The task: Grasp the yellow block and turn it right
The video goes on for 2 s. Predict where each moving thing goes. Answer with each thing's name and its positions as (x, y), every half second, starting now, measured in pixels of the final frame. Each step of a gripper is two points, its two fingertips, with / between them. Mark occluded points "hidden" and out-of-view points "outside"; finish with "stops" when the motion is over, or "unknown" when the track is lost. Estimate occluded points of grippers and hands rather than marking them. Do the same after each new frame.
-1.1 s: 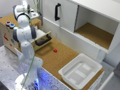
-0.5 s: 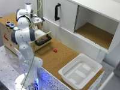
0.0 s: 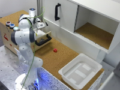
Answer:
gripper: (37, 30)/(32, 32) (38, 31)/(32, 33) (38, 32)/(34, 33) (37, 32)/(35, 33) (36, 31)/(34, 32)

